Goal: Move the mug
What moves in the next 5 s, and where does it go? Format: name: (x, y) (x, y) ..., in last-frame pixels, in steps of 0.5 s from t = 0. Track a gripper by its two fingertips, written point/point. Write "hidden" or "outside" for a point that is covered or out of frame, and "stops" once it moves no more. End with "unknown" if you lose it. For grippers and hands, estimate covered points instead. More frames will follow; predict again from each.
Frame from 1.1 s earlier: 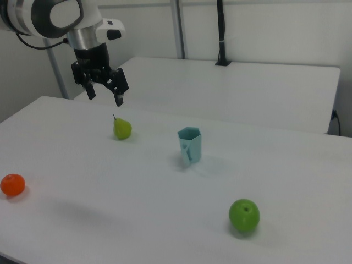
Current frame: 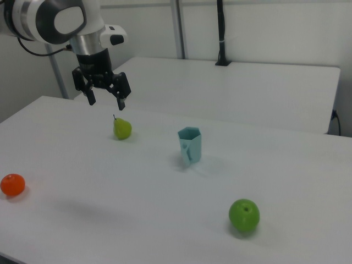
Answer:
light blue hexagonal mug: (190, 145) (190, 145) (190, 145) (190, 145) (190, 145) (190, 145) (190, 145) (191, 145) (192, 144) (186, 132) (164, 127)
gripper: (121, 108)/(95, 104) (146, 113)/(120, 109) (172, 123)/(148, 119) (182, 139)/(158, 135) (189, 148)/(167, 145) (194, 153)/(173, 151) (195, 156)/(180, 154) (192, 157)/(184, 156) (191, 156)/(185, 155) (188, 147)/(182, 146) (165, 132)/(158, 131)

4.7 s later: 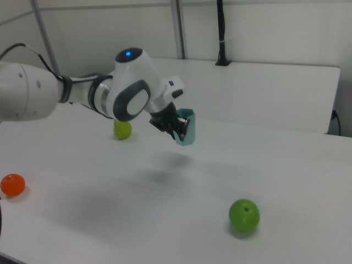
light blue hexagonal mug: (184, 127) (149, 127) (127, 138) (121, 163) (120, 178) (124, 182) (128, 187) (127, 189) stops
gripper: (183, 139)/(177, 138) (145, 129)/(139, 127) (112, 147)/(105, 145) (107, 176)/(101, 174) (115, 193)/(109, 191) (125, 196)/(118, 195) (125, 197)/(118, 195) (125, 208)/(108, 203) (118, 203)/(93, 196) (100, 146)/(73, 140) (99, 113)/(75, 104)

